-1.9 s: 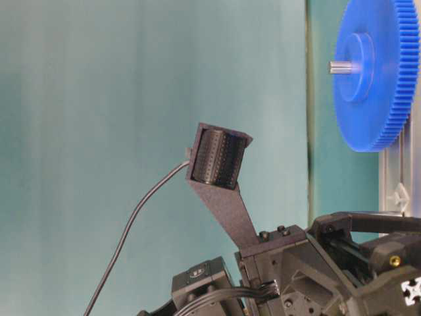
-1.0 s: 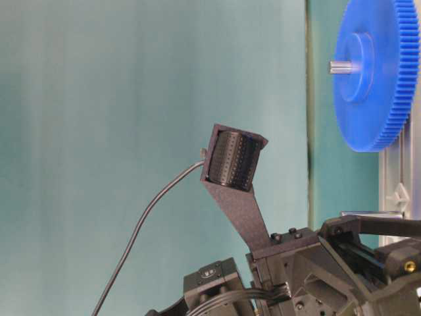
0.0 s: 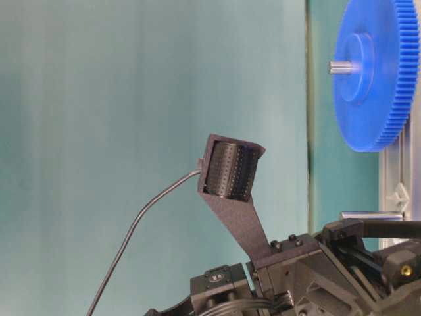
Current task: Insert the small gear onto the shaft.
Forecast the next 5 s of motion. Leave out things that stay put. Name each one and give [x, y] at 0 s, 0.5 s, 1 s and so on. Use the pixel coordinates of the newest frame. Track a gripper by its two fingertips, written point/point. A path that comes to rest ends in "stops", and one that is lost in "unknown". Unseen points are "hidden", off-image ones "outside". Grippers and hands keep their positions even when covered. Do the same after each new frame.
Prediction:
small blue gear: hidden hidden [401, 244] [331, 254] [313, 241] [325, 228] [342, 219] stops
black robot gripper: outside outside [401, 271]/[384, 248] [325, 267]/[307, 249] [308, 249]/[293, 234] [322, 232]/[305, 219] [340, 220]/[322, 208] stops

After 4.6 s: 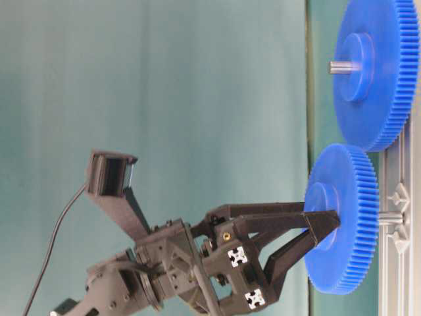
small blue gear: [342, 219] [342, 220] [341, 221] [341, 221] [341, 221] [344, 220] [358, 220] [374, 220] [374, 220] [376, 220] [381, 219]
black robot gripper: [339, 219]/[322, 209] [339, 221]/[322, 212] [340, 223]/[322, 214] [336, 245]/[322, 233] [317, 224]/[304, 215] [320, 219]/[307, 210] [342, 229]/[328, 218] [346, 241]/[333, 230] [361, 250]/[346, 238] [339, 257]/[323, 245] [292, 265]/[279, 251]

